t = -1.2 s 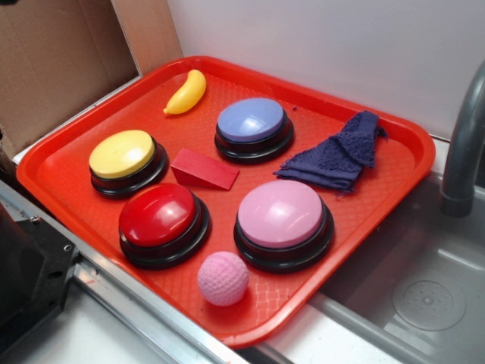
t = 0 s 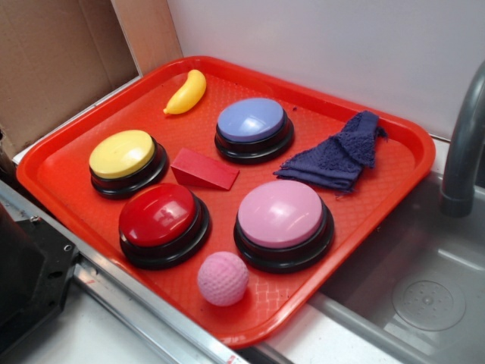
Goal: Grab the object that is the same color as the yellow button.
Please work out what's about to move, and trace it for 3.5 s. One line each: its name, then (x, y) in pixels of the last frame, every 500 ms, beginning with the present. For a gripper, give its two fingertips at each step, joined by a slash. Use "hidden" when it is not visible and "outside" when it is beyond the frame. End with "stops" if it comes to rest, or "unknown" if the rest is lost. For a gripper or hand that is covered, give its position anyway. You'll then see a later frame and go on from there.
yellow toy banana: (187, 93) (187, 93) (187, 93) (189, 94) (191, 95) (194, 95) (193, 96) (178, 105)
robot's right gripper: outside outside outside/(218, 10) (183, 43)/(222, 59) (188, 81)/(224, 97) (195, 98)/(219, 108) (195, 100)/(217, 109) (185, 106)/(207, 116)

